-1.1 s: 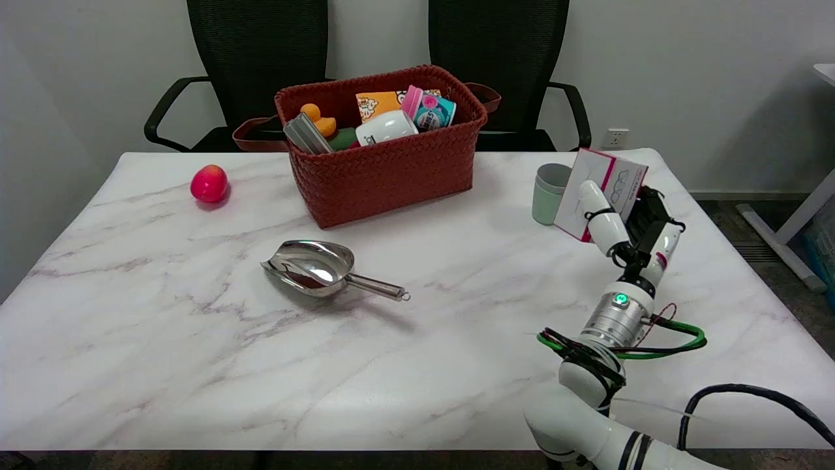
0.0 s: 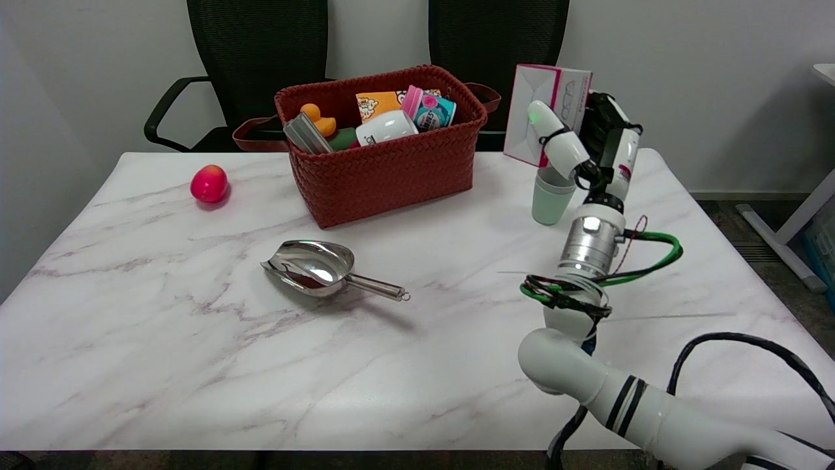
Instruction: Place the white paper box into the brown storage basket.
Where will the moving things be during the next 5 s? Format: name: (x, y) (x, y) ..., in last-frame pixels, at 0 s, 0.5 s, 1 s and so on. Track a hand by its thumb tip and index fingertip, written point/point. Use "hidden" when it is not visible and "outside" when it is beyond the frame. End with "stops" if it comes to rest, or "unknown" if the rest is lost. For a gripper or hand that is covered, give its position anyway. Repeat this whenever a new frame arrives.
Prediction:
white paper box with pink trim: (548, 116) (505, 85) (461, 56) (416, 50) (381, 54) (362, 61) (350, 71) (332, 98) (316, 117) stops
white five-fingered robot hand: (535, 106)/(574, 95) (492, 75)/(527, 60) (449, 50)/(480, 29) (403, 43)/(429, 18) (364, 48)/(388, 21) (335, 64)/(358, 27) (320, 81)/(342, 38) (311, 101)/(331, 20) (308, 96)/(329, 8) (319, 64)/(349, 4) (362, 60)/(420, 0)

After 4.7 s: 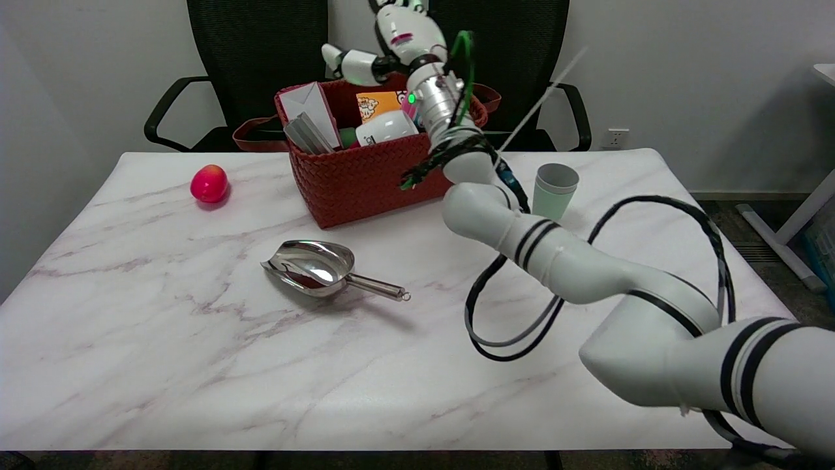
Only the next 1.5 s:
white five-fingered robot hand: (325, 48)/(361, 0) (386, 68)/(459, 0) (448, 87)/(557, 0) (497, 103)/(635, 0)

